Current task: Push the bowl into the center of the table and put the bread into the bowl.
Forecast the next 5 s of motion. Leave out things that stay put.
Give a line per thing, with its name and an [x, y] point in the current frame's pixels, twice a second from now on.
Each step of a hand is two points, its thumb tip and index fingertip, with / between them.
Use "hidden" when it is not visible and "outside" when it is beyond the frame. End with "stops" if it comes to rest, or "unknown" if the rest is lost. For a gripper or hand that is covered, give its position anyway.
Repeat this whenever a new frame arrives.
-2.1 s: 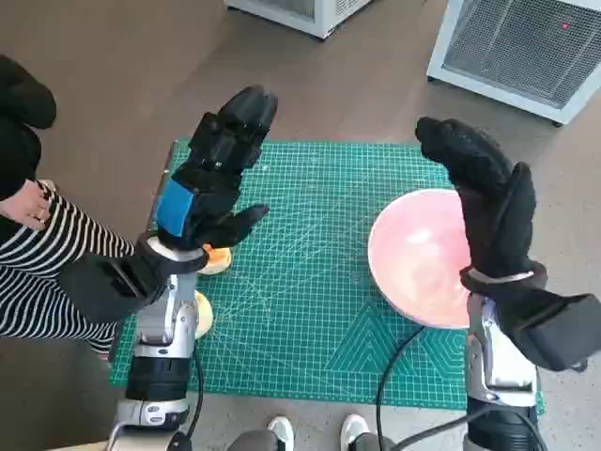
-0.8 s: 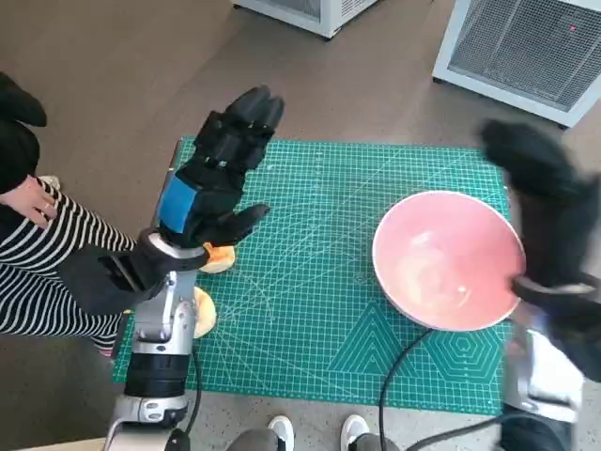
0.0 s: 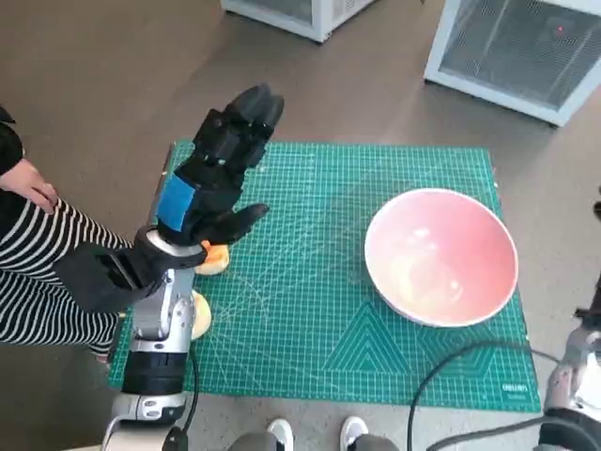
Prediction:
pink bowl: [443, 258] [443, 258] [427, 248] [399, 242] [370, 236] [349, 233] [340, 232] stops
left robot hand: [264, 208]/[279, 99] [266, 204]/[281, 97] [262, 207]/[275, 94] [254, 210]/[264, 99] [247, 214]/[254, 104] [243, 212]/[249, 104] [246, 214]/[250, 104] [237, 209]/[243, 101] [217, 192]/[222, 78] [191, 179]/[209, 77] [178, 201]/[222, 135]
right robot hand: [599, 216]/[599, 191] [599, 207]/[558, 194] [559, 203]/[513, 185] [529, 185]/[482, 169] [499, 167]/[452, 152] [476, 154]/[429, 141] [466, 147]/[418, 135] [502, 137]/[447, 115] [539, 140]/[454, 100] [557, 155]/[441, 102] [560, 157]/[441, 105]

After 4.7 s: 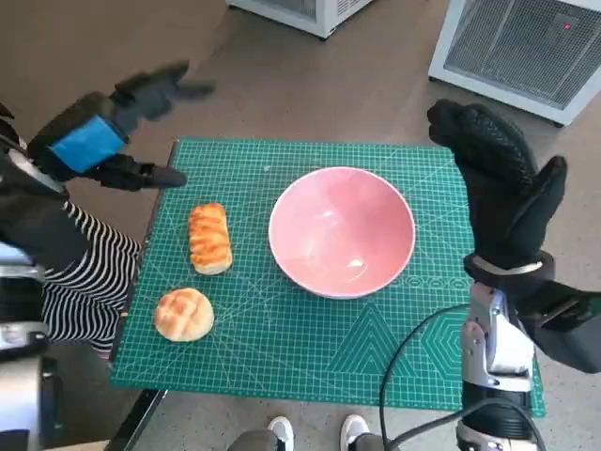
long ridged bread: [208, 239] [208, 239] [208, 239] [208, 239] [208, 240] [206, 242] [204, 244] [203, 246] [201, 249] stops
left robot hand: [184, 179]/[211, 89] [175, 215]/[229, 165] [174, 229]/[232, 186] [173, 243]/[235, 206] [176, 250]/[236, 218] [181, 252]/[235, 225] [186, 253]/[235, 232] [194, 236]/[237, 220] [204, 206]/[240, 196] [214, 176]/[243, 172] [232, 153]/[258, 155]
right robot hand: [560, 160]/[439, 105] [560, 156]/[441, 104] [560, 160]/[443, 109] [560, 164]/[444, 113] [562, 167]/[447, 116] [564, 170]/[450, 118] [566, 174]/[453, 120] [567, 176]/[456, 122] [569, 177]/[458, 122] [572, 179]/[461, 123] [572, 184]/[460, 128]

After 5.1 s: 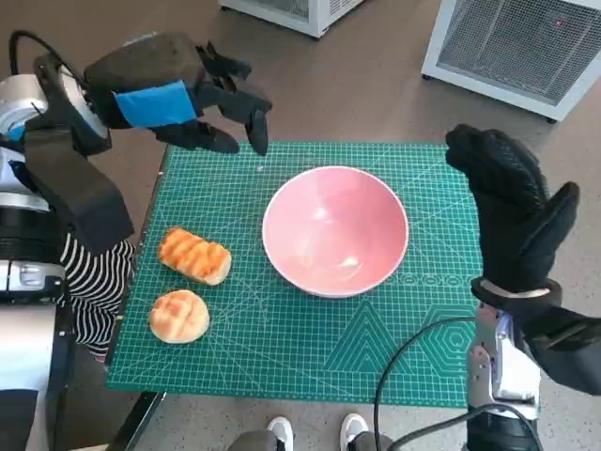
long ridged bread: [198, 253] [198, 253] [198, 253] [198, 253] [198, 253] [198, 253] [198, 254] [200, 250] [201, 245] [200, 236] [213, 196]
left robot hand: [237, 148]/[262, 152] [181, 194]/[247, 151] [158, 226]/[233, 158] [161, 245]/[231, 180] [166, 261]/[234, 195] [173, 273]/[241, 208] [177, 283]/[242, 231] [185, 277]/[240, 236] [192, 267]/[238, 236] [193, 257]/[232, 228] [202, 219]/[249, 189]
right robot hand: [572, 185]/[459, 130] [576, 192]/[462, 132] [570, 191]/[460, 132] [565, 193]/[458, 135] [562, 195]/[456, 139] [561, 197]/[456, 142] [561, 198]/[456, 143] stops

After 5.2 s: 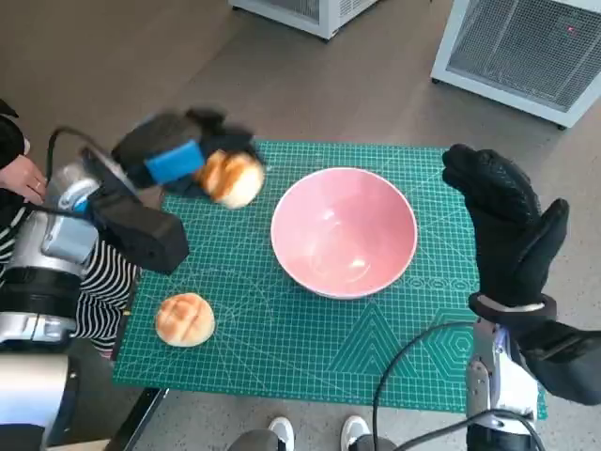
long ridged bread: [224, 173] [310, 174] [318, 203] [327, 232] [340, 236] [332, 244] [327, 250] stops
round bread bun: [183, 319] [183, 319] [183, 319] [183, 319] [183, 319] [183, 319] [183, 319] [183, 319] [183, 319] [184, 318] [191, 309]
left robot hand: [210, 195]/[262, 165] [293, 195]/[354, 164] [301, 215]/[364, 191] [308, 235]/[375, 218] [278, 237]/[363, 211] [190, 241]/[270, 177] [140, 293]/[218, 220] [131, 330]/[205, 259] [141, 349]/[210, 280] [161, 353]/[223, 290] [182, 340]/[235, 291]
right robot hand: [561, 202]/[455, 148] [557, 201]/[452, 149] [560, 208]/[455, 154] [564, 215]/[458, 158] [562, 216]/[457, 159] [556, 214]/[453, 158] [550, 210]/[446, 157] [545, 207]/[440, 158] stops

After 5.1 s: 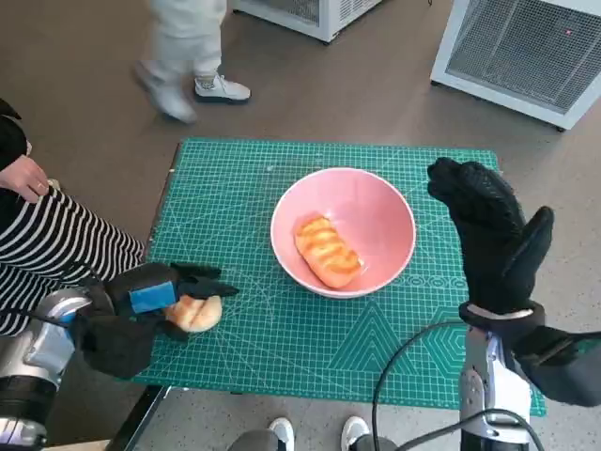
round bread bun: [193, 307] [192, 294] [203, 246] [262, 204] [316, 216] [359, 226] [356, 229] [354, 232] stops
left robot hand: [186, 337]/[238, 291] [188, 320]/[228, 294] [201, 274]/[239, 249] [261, 239]/[299, 213] [310, 246]/[351, 226] [349, 249]/[392, 227] [345, 237]/[391, 182] [342, 224]/[389, 138] [312, 200]/[349, 100] [290, 180]/[323, 85] [285, 174]/[317, 81]
right robot hand: [547, 210]/[439, 162] [547, 211]/[442, 163] [548, 212]/[445, 163] [547, 215]/[445, 166] [551, 221]/[449, 170] [556, 224]/[453, 171] [560, 216]/[455, 163] [564, 208]/[457, 154] [578, 185]/[461, 128] [577, 155]/[454, 102] [567, 139]/[446, 91]

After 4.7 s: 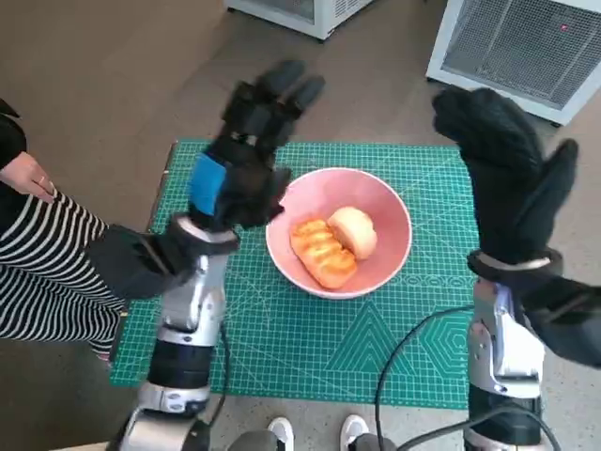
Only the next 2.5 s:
left robot hand: [286, 173]/[320, 83] [283, 175]/[314, 80] [280, 178]/[308, 78] [277, 179]/[302, 76] stops
right robot hand: [570, 143]/[447, 93] [564, 137]/[445, 90] [559, 131]/[443, 86] [555, 126]/[442, 83] stops

